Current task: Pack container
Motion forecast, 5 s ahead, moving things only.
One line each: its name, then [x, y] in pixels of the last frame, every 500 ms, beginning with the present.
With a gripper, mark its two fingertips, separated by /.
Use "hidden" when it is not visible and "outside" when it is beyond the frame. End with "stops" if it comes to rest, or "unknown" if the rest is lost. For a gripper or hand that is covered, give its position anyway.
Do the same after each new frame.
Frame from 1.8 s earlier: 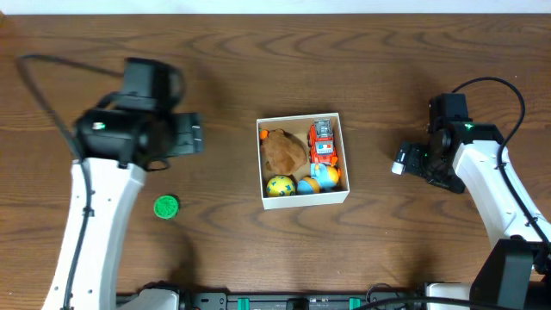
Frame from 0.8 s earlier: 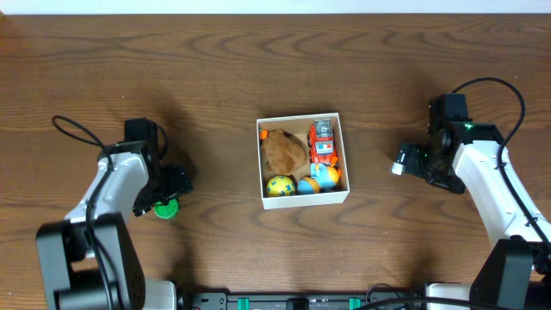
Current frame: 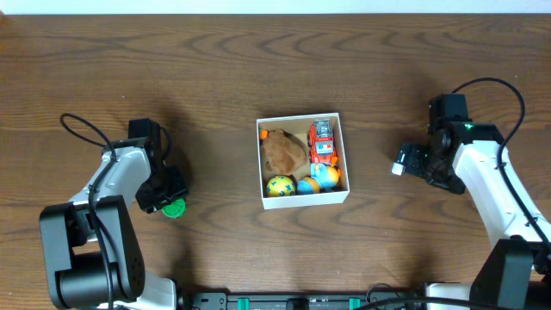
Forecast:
green ridged plastic disc: [173, 207] [174, 210] [175, 212] [176, 211] [177, 210] [178, 208] hidden hidden hidden [307, 168] [307, 168]
robot's left gripper: [163, 206]/[180, 198] [160, 209]/[181, 199] [167, 224]/[190, 211] [169, 220]/[191, 207] [170, 216]/[189, 205] [170, 213]/[188, 203] [200, 149]/[220, 145] [278, 159]/[299, 164] [277, 161]/[304, 169] [271, 161]/[298, 169] [184, 114]/[230, 109]
robot's right gripper: [400, 169]/[442, 183] [400, 169]/[442, 183] [400, 169]/[442, 183] [400, 170]/[442, 183] [400, 170]/[442, 183] [400, 170]/[442, 183] [400, 170]/[442, 183] [400, 170]/[442, 184] [400, 170]/[442, 184] [400, 169]/[442, 183] [402, 98]/[447, 107]

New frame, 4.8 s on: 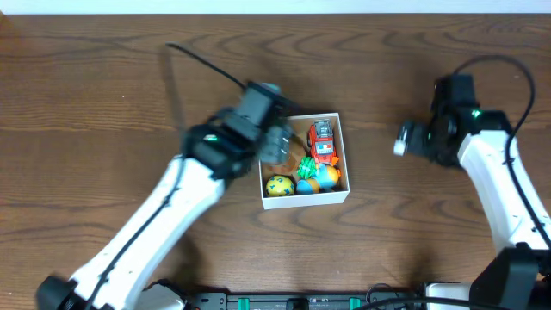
robot's left gripper: [236, 128]/[275, 134] [140, 114]/[185, 101] [134, 134]/[183, 124] [132, 197]/[180, 186] [132, 202]/[179, 190] [132, 202]/[179, 190] [132, 202]/[180, 190] [132, 202]/[179, 190] [132, 202]/[179, 190] [132, 202]/[179, 190] [128, 222]/[172, 207]
robot's right gripper: [402, 138]/[445, 150] [402, 84]/[448, 91] [405, 97]/[457, 102] [411, 173]/[461, 179] [409, 188]/[459, 195] [408, 197]/[457, 204] [392, 182]/[439, 175] [389, 174]/[435, 168] stops

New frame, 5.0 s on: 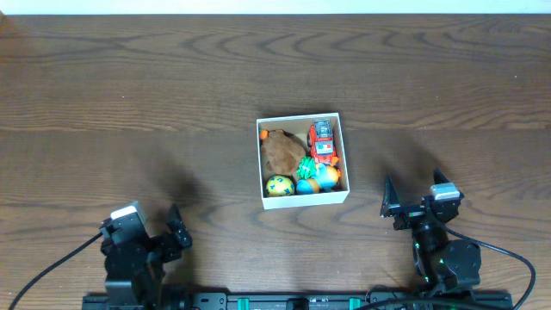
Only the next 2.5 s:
robot's left gripper: [129, 222]/[173, 207] [133, 186]/[175, 173] [133, 185]/[174, 172] stops

